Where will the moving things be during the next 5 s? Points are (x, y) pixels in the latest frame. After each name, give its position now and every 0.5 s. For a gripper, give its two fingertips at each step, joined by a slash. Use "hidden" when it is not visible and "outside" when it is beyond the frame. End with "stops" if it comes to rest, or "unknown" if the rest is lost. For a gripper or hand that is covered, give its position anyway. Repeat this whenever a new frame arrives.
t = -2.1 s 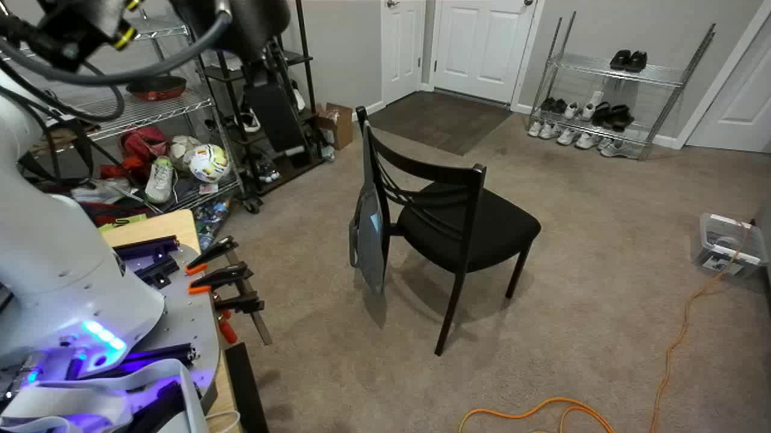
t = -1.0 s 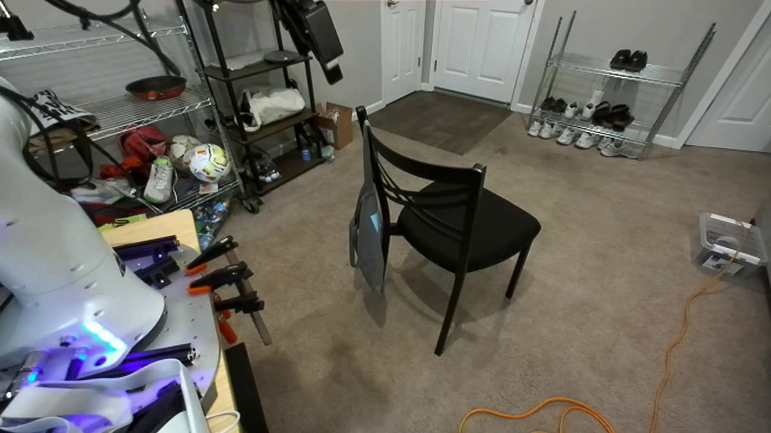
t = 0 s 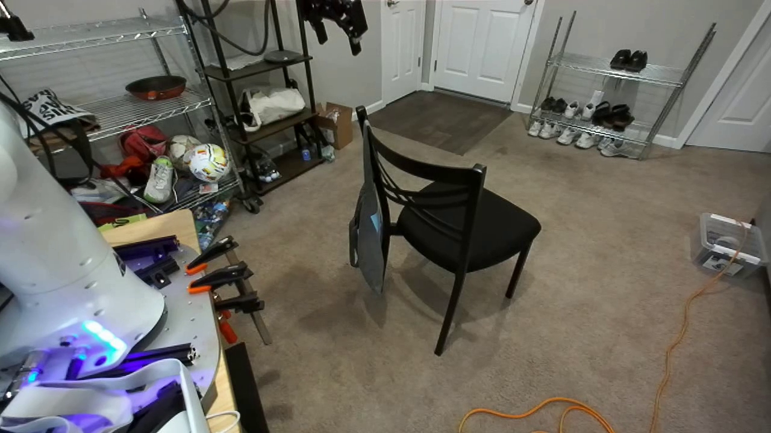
gripper: (355, 53)/(325, 43) (354, 53)/(324, 42) (359, 35)/(328, 25) (336, 40)/(307, 32) (327, 73)/(301, 71) (314, 86)/(287, 89) (311, 96)/(283, 100) (310, 97)/(283, 102) (308, 100)/(280, 104) (274, 121)/(244, 121) (281, 135)/(254, 135)

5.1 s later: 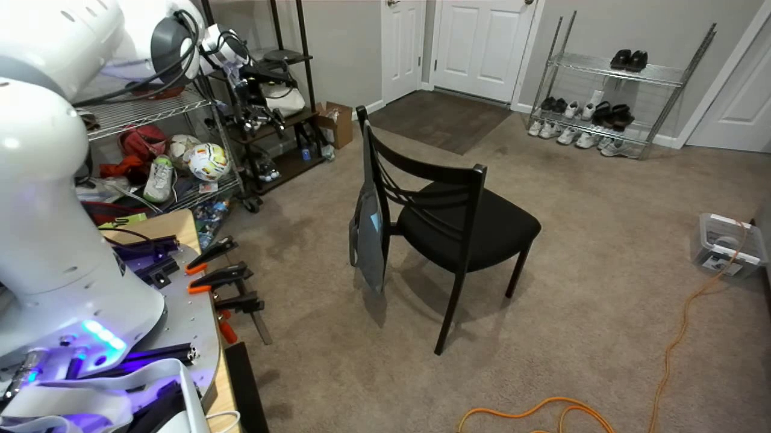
gripper: (282, 137)/(256, 136) (285, 134)/(264, 130) (294, 126)/(276, 120) (294, 124)/(275, 117) (290, 115)/(270, 105) (295, 116)/(281, 107) (308, 129)/(293, 119) (323, 147)/(307, 139) (334, 159)/(316, 152) (329, 149)/(315, 142) (336, 143)/(324, 136)

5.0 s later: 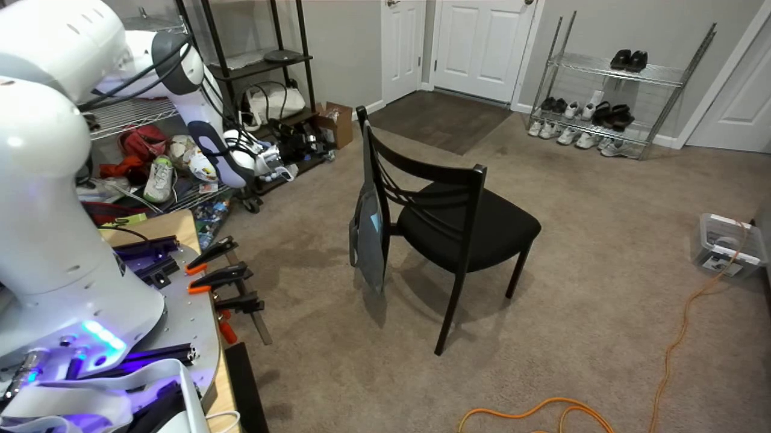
gripper: (336, 143)/(324, 136) (360, 159)/(347, 152) (365, 160)/(351, 152) (364, 155)/(348, 147) (372, 161)/(355, 154) (361, 154)/(347, 148) (361, 151)/(348, 145) (372, 154)/(358, 149) (372, 148)/(357, 143) stops

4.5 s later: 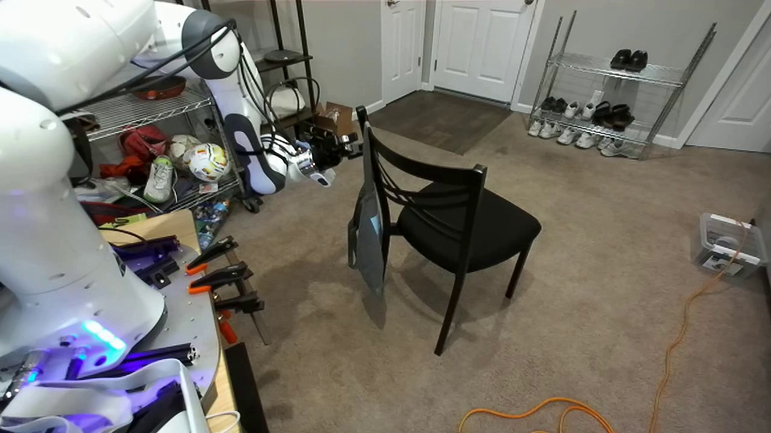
gray tote bag: (369, 225) (369, 226) (369, 227) (365, 228) (362, 229) (362, 224) (361, 216) (359, 200) (359, 191) (349, 187) (337, 198)
gripper: (373, 141)/(358, 136) (374, 144)/(358, 138) (375, 155)/(357, 148) (369, 150)/(346, 141) (367, 137)/(341, 127) (367, 127)/(341, 117) (366, 98)/(339, 87) (367, 72)/(340, 60) (368, 62)/(345, 50) (348, 60)/(327, 48) (335, 72)/(314, 59)

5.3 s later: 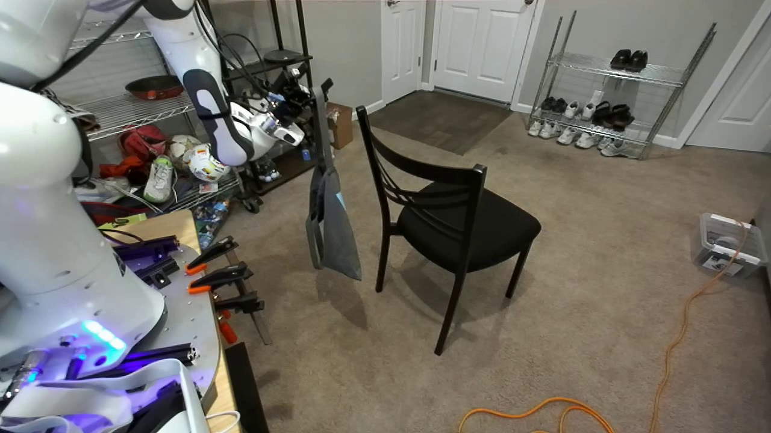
gray tote bag: (331, 208) (340, 225) (341, 250) (364, 265) (377, 270) (370, 275) (355, 265) (347, 263) (355, 277) (359, 275) (362, 315)
gripper: (330, 79)/(307, 66) (335, 107)/(312, 95) (353, 133)/(331, 122) (375, 154)/(356, 143) (390, 163)/(373, 153) (387, 163)/(371, 153) (359, 163)/(349, 155) (356, 173)/(351, 168) (355, 163)/(350, 157) (354, 169)/(348, 165) (360, 196)/(354, 196)

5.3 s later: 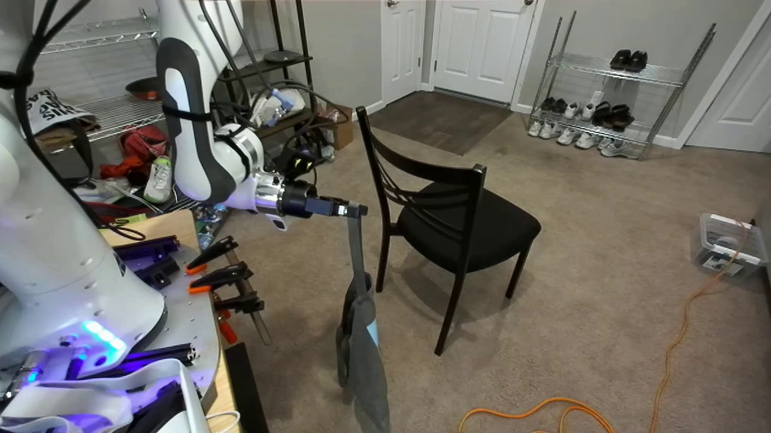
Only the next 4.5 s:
gray tote bag: (364, 336) (363, 328) (363, 321) (381, 333) (376, 316) (377, 316) (395, 344) (415, 362) (435, 385) (466, 379)
gripper: (367, 209)/(360, 212) (377, 218)/(370, 222) (383, 214)/(379, 215) (390, 201)/(388, 194) (389, 195)/(387, 186) (391, 198)/(389, 188) (417, 213)/(414, 202) (444, 232)/(446, 222) (490, 251)/(498, 243) (528, 252)/(542, 245)

